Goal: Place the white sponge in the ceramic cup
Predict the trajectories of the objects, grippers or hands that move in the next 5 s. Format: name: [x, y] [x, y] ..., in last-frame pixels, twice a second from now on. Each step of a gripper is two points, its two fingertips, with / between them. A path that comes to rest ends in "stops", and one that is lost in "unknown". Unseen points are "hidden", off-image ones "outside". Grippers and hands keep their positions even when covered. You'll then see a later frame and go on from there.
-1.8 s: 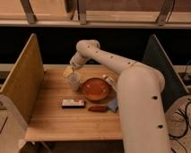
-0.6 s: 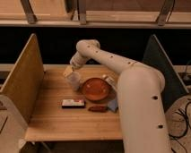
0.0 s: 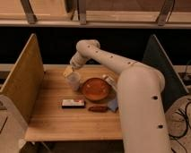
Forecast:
robot's right gripper: [64, 77]/[74, 69] [67, 77]/[77, 70] [83, 81]/[96, 73] [88, 84]/[102, 77] [89, 81]/[104, 79] [108, 84]/[124, 88] [110, 86]/[126, 90] [117, 92]/[133, 97] [117, 93]/[133, 98] [115, 97]/[130, 101] [110, 101]/[125, 104]

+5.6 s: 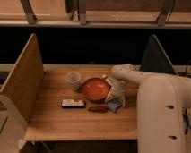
blue sponge: [115, 104] [116, 103] [119, 101] [115, 89] [104, 79] [99, 75] [91, 73] [77, 70] [76, 70] [75, 70] [74, 74]
robot's right gripper: [106, 103]/[121, 106] [110, 103]/[119, 105] [119, 100]/[120, 100] [118, 87]/[119, 88] [98, 73]/[100, 73] [97, 73]/[99, 72] [90, 64]/[91, 63] [75, 66]/[76, 66] [74, 67]/[75, 66] [73, 67]/[74, 66] [71, 68]/[72, 67]

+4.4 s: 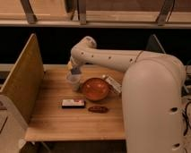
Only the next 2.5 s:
blue sponge: [76, 70] [74, 74] [72, 75] [72, 76] [73, 77] [73, 77]
robot's right gripper: [74, 67]/[75, 66] [71, 67]/[72, 67] [67, 69]/[68, 68] [65, 73]/[72, 68] [61, 76]/[75, 68] [62, 75]/[76, 67]

